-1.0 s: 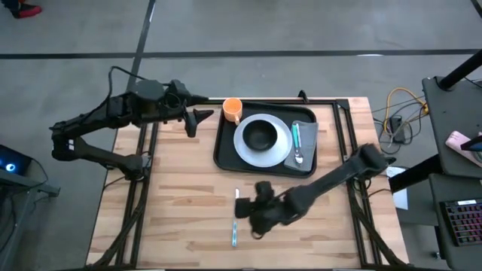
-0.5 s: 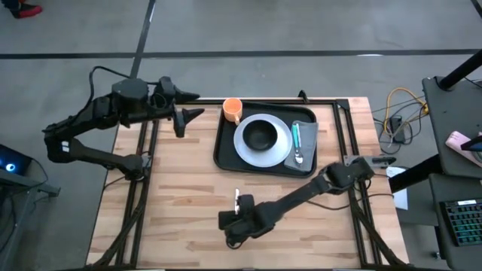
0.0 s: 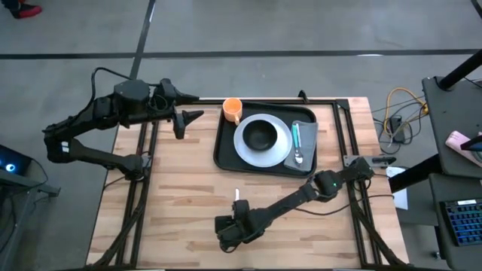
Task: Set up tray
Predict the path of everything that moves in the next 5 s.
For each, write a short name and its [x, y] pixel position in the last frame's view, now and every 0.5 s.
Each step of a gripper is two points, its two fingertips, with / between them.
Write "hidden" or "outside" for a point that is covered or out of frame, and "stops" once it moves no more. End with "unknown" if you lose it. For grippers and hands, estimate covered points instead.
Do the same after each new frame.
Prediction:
knife with light blue handle: [236, 218] [240, 210] [244, 203] [265, 172] [293, 145] [305, 138] [307, 140] stops
left gripper: [204, 112]/[200, 99] [203, 112]/[199, 98] [203, 112]/[198, 98] [203, 112]/[198, 98] [203, 112]/[198, 98] [203, 112]/[198, 98] [203, 112]/[198, 98] [202, 112]/[198, 98] [193, 126]/[193, 119] [188, 141]/[189, 138] [189, 153]/[189, 152]
right gripper: [232, 224]/[240, 224] [237, 217]/[243, 217] [242, 210]/[247, 209] [264, 178]/[268, 177] [291, 151]/[296, 150] [303, 142]/[307, 142] [304, 143]/[309, 143] [302, 142]/[310, 142] [299, 142]/[301, 147] [305, 151]/[305, 153] [306, 156]/[306, 158]

